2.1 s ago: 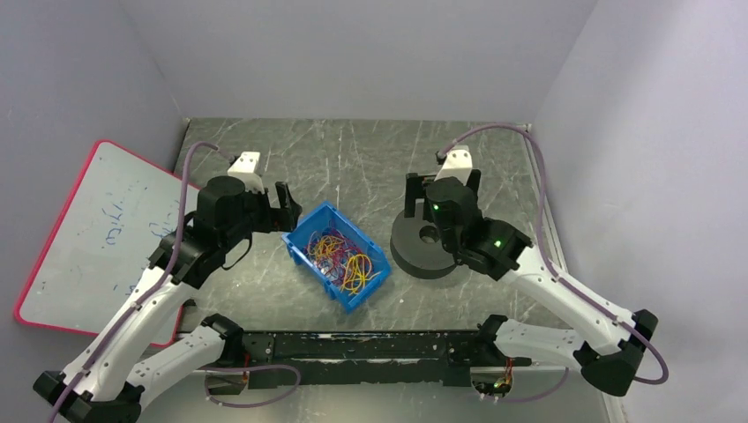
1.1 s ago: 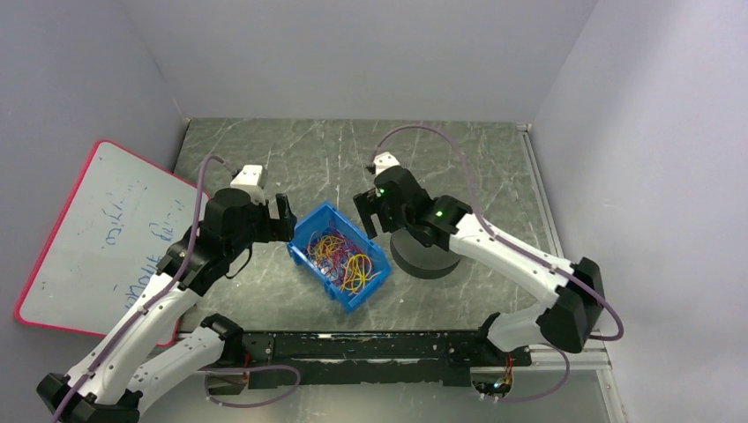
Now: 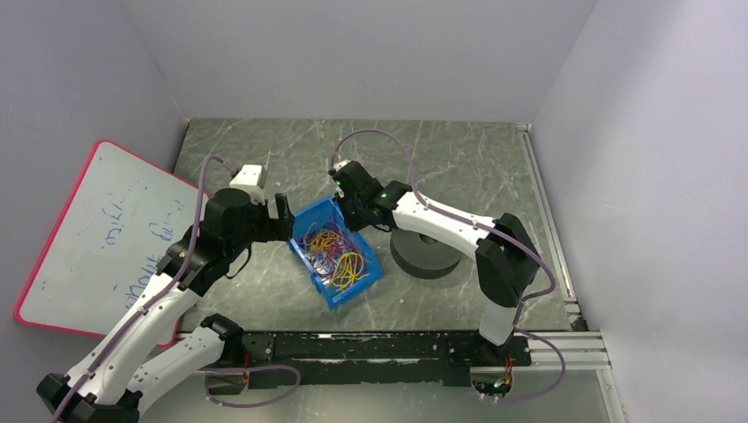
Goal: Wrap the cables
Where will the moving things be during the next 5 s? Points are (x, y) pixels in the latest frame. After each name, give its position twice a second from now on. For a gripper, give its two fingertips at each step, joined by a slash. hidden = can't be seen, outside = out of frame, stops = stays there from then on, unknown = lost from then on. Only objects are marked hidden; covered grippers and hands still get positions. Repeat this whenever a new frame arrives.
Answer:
blue plastic bin: (334, 251) (334, 228) (353, 189) (357, 182) (362, 177) (366, 172) (366, 172) (366, 172) (366, 172) (363, 171) (358, 171)
black spool: (428, 241) (428, 241) (428, 241) (428, 241) (428, 241) (428, 241) (428, 241) (425, 238) (417, 230) (406, 222) (378, 221)
orange-yellow cable: (324, 242) (330, 219) (349, 179) (355, 174) (361, 170) (366, 166) (366, 166) (366, 166) (366, 166) (364, 165) (359, 164)
robot's left gripper: (258, 216)/(292, 218) (256, 216)/(291, 218) (256, 216)/(291, 218) (256, 216)/(291, 218) (256, 216)/(291, 218) (260, 217)/(295, 220) (263, 216)/(297, 220) (264, 217)/(298, 221) (266, 217)/(300, 221) (267, 218)/(301, 222) (262, 199)/(297, 203)
robot's right gripper: (349, 224)/(349, 223) (355, 204)/(355, 204) (375, 169)/(375, 169) (386, 154)/(391, 154) (397, 145)/(422, 146) (441, 191)/(467, 197) (453, 224)/(476, 237) (439, 229)/(456, 243) (439, 220)/(445, 225) (432, 210)/(432, 210) (386, 206)/(386, 206)

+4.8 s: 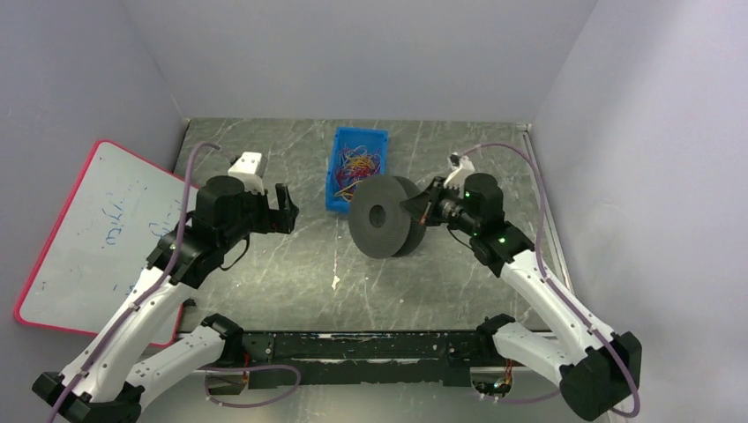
black spool: (387, 216) (359, 232) (341, 242) (332, 254) (338, 264) (337, 264) (335, 263) (335, 261) (326, 254) (297, 236) (300, 231)
robot's left gripper: (262, 206)/(297, 210) (265, 200)/(299, 208) (272, 204)/(304, 217) (294, 220)/(318, 234) (309, 234)/(327, 246) (318, 241)/(328, 248) (322, 243)/(327, 247) (322, 243)/(323, 244) (311, 242)/(312, 243) (278, 225)/(279, 225) (287, 222)/(287, 223)
robot's right gripper: (402, 204)/(402, 204) (363, 222)/(363, 222) (340, 246)/(340, 246) (337, 260)/(337, 260) (344, 263)/(344, 263) (343, 262)/(343, 262) (342, 260)/(342, 259) (340, 250)/(339, 241) (347, 232)/(348, 216) (371, 190)/(389, 177) (383, 200)/(404, 193)

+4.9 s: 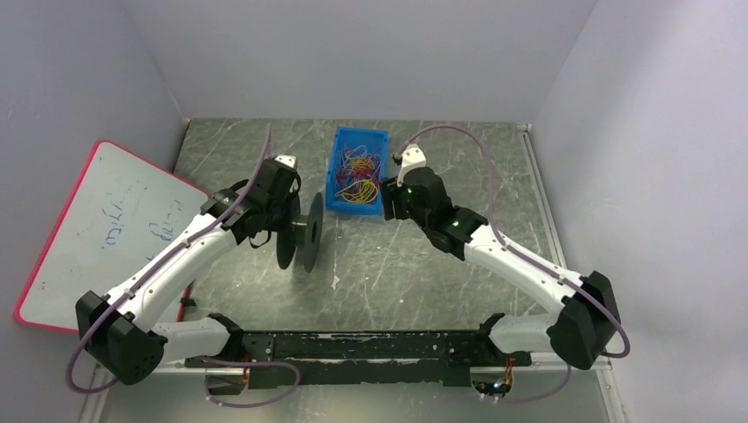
black spool: (299, 231) (308, 228) stops
robot's left gripper: (284, 222)/(284, 222) (293, 219)/(294, 219) (294, 213)/(303, 213) (288, 199)/(310, 200) (271, 192)/(300, 194) (266, 201)/(295, 205) stops
robot's right gripper: (383, 198)/(404, 191) (381, 200)/(403, 195) (383, 200)/(407, 195) (380, 191)/(405, 185) (363, 158)/(381, 153) (349, 158)/(361, 154) (345, 163)/(354, 160) (347, 161)/(350, 159) (345, 155)/(353, 153) (349, 156)/(349, 156) (351, 131)/(351, 131)

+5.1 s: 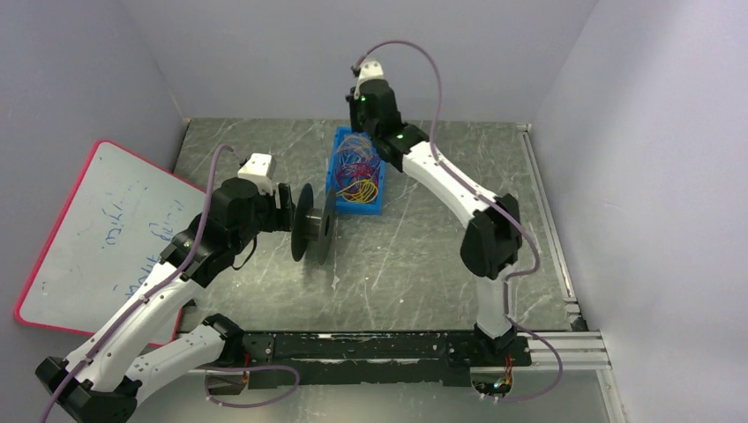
orange-yellow cable: (355, 150) (362, 140) (373, 130) (403, 150) (427, 171) (414, 195) (401, 219) (394, 229) (390, 233) (398, 220) (408, 211)
robot's left gripper: (265, 204)/(293, 207) (264, 203)/(292, 207) (263, 203)/(292, 207) (264, 201)/(293, 204) (289, 165)/(316, 178) (345, 181)/(357, 203) (371, 213)/(372, 234) (375, 223)/(377, 234) (371, 228)/(371, 229) (369, 233)/(369, 233) (370, 235)/(372, 238)
robot's right gripper: (354, 109)/(354, 109) (363, 76)/(363, 76) (380, 62)/(380, 62) (437, 45)/(437, 45) (440, 104)/(440, 104) (411, 156)/(411, 156) (402, 168)/(402, 168) (397, 169)/(397, 169) (402, 165)/(402, 165) (442, 145)/(442, 145) (458, 130)/(458, 130)

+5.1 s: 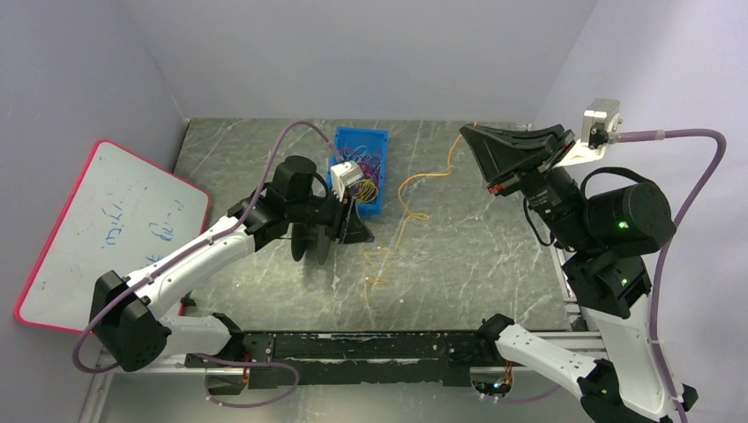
orange-yellow cable: (409, 209) (446, 210) (449, 194) (428, 194) (419, 209) (411, 226) (402, 243) (400, 244) (397, 244) (393, 247) (391, 248)
robot's left gripper: (370, 234)/(374, 240) (353, 192)/(371, 203) (333, 180)/(354, 194) (327, 189)/(348, 203) (330, 201)/(350, 219) (359, 212)/(369, 236) (378, 216)/(380, 227) (381, 221)/(381, 222) (376, 218)/(376, 218) stops
robot's right gripper: (463, 124)/(463, 124) (487, 99)/(487, 99) (508, 28)/(508, 28) (429, 73)/(429, 73) (387, 155)/(387, 155) (366, 199)/(366, 199) (364, 206)/(364, 206) (370, 201)/(372, 196) (382, 221)/(392, 198) (375, 242)/(379, 217) (372, 233)/(373, 220)

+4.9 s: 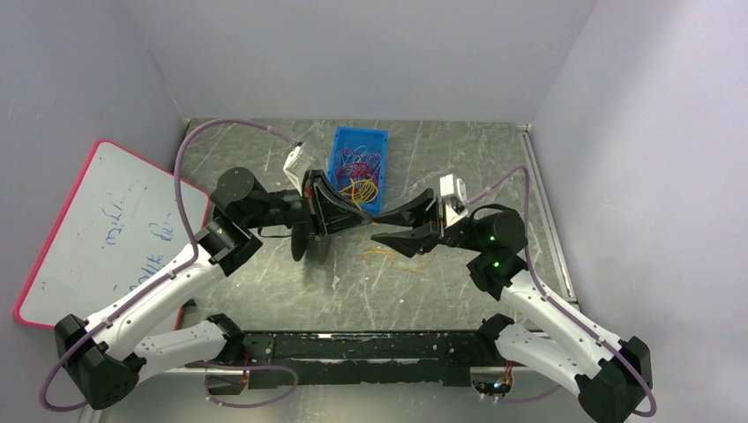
black spool: (313, 224) (313, 224) (313, 224) (313, 224) (313, 224) (313, 225) (313, 225) (319, 234) (326, 244) stops
robot's left gripper: (371, 218)/(371, 218) (371, 217)/(371, 219) (354, 201)/(364, 215) (296, 203)/(322, 207) (284, 216)/(308, 218) (293, 219)/(301, 220) (296, 222)/(297, 222) (301, 229)/(302, 229) (309, 235)/(309, 235) (312, 235)/(312, 236) (314, 233)/(318, 236)
robot's right gripper: (372, 235)/(373, 219) (374, 227)/(374, 227) (386, 207)/(386, 207) (404, 190)/(404, 190) (402, 195)/(402, 195) (396, 201)/(396, 201) (395, 204)/(395, 204) (395, 209)/(395, 209) (388, 221)/(388, 221) (392, 216)/(392, 216) (386, 211)/(386, 211)

